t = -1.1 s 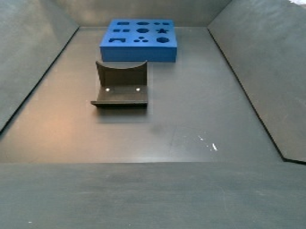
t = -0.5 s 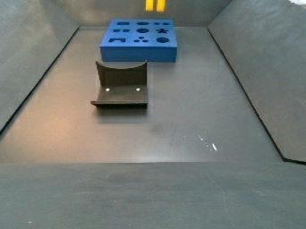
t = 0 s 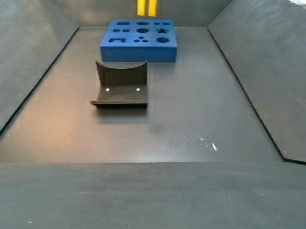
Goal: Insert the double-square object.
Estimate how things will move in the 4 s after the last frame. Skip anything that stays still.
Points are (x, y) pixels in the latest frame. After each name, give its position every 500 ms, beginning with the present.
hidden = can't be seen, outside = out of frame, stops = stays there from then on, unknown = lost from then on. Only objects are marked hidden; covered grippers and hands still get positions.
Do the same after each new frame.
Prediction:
yellow double-square peg: (147, 3) (142, 5) (134, 4) (129, 3) (125, 3) (120, 6) (117, 9) (120, 14) (122, 20)

